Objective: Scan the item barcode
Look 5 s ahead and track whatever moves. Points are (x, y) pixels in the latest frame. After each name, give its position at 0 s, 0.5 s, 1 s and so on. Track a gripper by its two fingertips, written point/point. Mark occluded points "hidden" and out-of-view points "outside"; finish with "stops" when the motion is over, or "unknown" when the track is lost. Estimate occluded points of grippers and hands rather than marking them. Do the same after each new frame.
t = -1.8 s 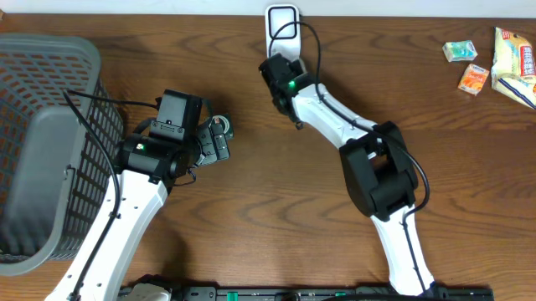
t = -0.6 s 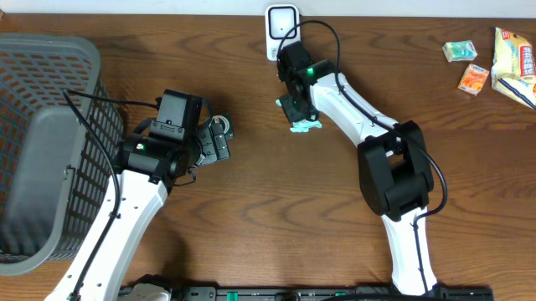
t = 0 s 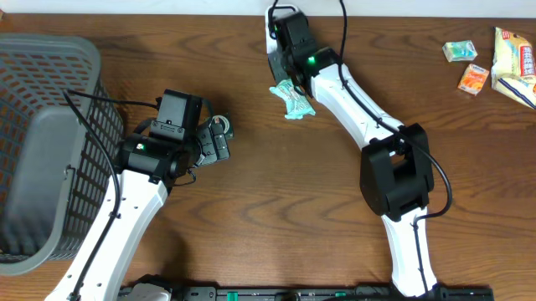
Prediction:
mint green wrapped packet: (292, 100) (292, 99) (290, 98) (279, 36) (279, 8) (285, 3) hidden (300, 7) (375, 17) (433, 37) (444, 61)
robot's right gripper: (283, 56)/(283, 56) (287, 94)/(302, 89) (294, 103)/(295, 102) (283, 47)/(284, 46) (281, 10)/(283, 10) (295, 22)/(297, 22) (292, 11)/(295, 10) (289, 22)/(291, 22) (389, 29)/(392, 29) (441, 52)/(480, 62) (380, 48)/(411, 56)

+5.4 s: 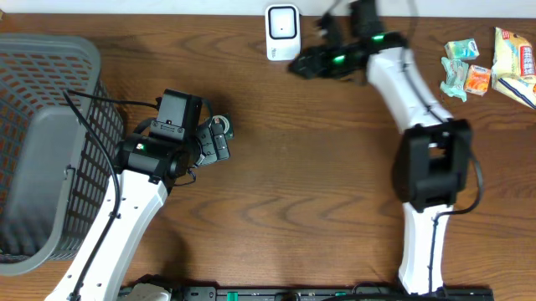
small dark green box with white ring: (220, 126) (220, 126) hidden hidden (241, 111) (240, 112) hidden hidden (241, 117) (254, 94) (286, 69)
robot's right gripper: (290, 68)/(309, 68) (212, 110)/(243, 98) (201, 135)/(230, 123) (228, 132)/(252, 122) (236, 101)/(264, 93) (221, 104)/(255, 95) (220, 113)/(249, 104) (228, 114)/(249, 107) (230, 115)/(251, 111) (247, 88)/(260, 95) (284, 51)/(290, 71)

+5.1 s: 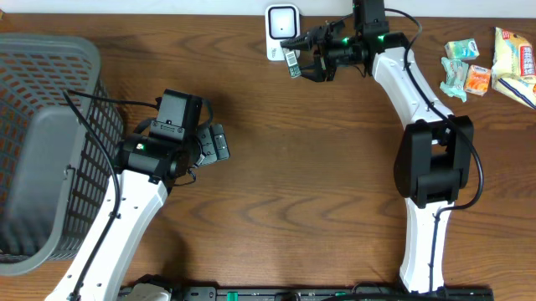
small dark green box with white ring: (292, 64) (290, 63) (285, 62) (267, 61) (250, 60) (214, 68) (213, 68) (212, 68) stops
robot's right gripper: (284, 48)/(290, 68) (284, 47)/(289, 67) (280, 46)/(287, 64) (276, 17)/(294, 24) outside (253, 24)/(277, 19) (194, 58)/(222, 44) (205, 75)/(230, 63) (203, 83)/(226, 71) (213, 84)/(221, 80) (214, 64)/(214, 64)

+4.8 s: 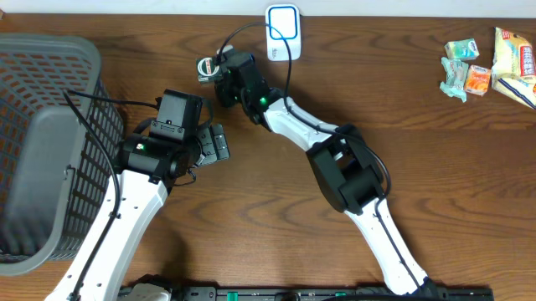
robot's left gripper: (179, 151)/(221, 141) (179, 151)/(221, 141) (179, 151)/(221, 141) (184, 141)/(224, 127) (184, 117)/(224, 104) (173, 50)/(190, 45) (194, 50)/(195, 50) (198, 59)/(199, 59) (200, 60)/(201, 60) (220, 77)/(221, 77) (246, 76)/(247, 76)
robot's right gripper: (217, 81)/(223, 78) (218, 70)/(218, 70) (296, 37)/(296, 37) (383, 44)/(425, 52) (399, 44)/(441, 54) stops

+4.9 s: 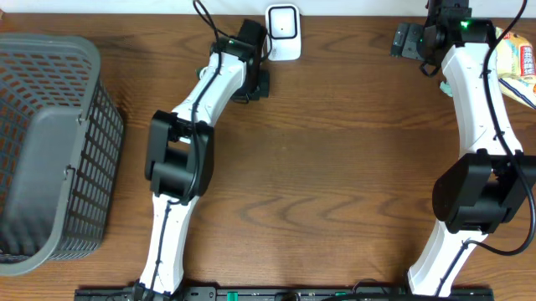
small dark green box with white ring: (210, 76) (211, 77) (211, 77) (211, 77) (216, 81) (261, 103) (313, 137) (323, 145) stops
robot's left gripper: (252, 92)/(253, 92) (183, 29)/(184, 29) (191, 55)/(193, 55) (196, 59)/(198, 59) (198, 70)/(199, 70) (239, 84)/(240, 84) (304, 107)/(308, 107) (181, 100)/(224, 92) (174, 104)/(217, 96) stops
robot's right gripper: (399, 44)/(441, 54) (399, 44)/(441, 54) (399, 44)/(441, 54) (399, 44)/(441, 54) (399, 44)/(441, 54) (399, 44)/(441, 54) (399, 44)/(441, 54) (396, 41)/(437, 52) (340, 80)/(374, 90) (307, 144)/(322, 144) (296, 151)/(296, 151)

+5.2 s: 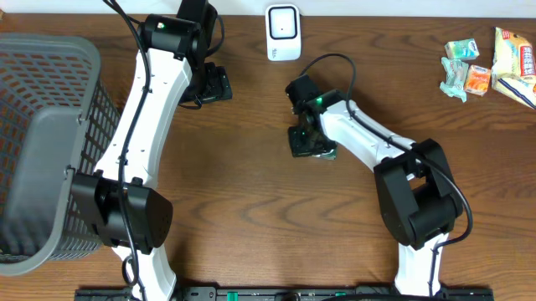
small dark green box with white ring: (323, 145) (391, 129) (391, 129) hidden (400, 105) (401, 105) (422, 108) (473, 116) stops
robot's right gripper: (306, 151)/(306, 151) (417, 124)/(417, 124) (373, 127)/(373, 127) (393, 133)/(395, 134) (405, 115)/(405, 116) (382, 103)/(382, 103) (425, 106)/(425, 106) (465, 89)/(467, 89) (440, 61)/(446, 64) (346, 94)/(391, 94) (312, 161)/(354, 155)

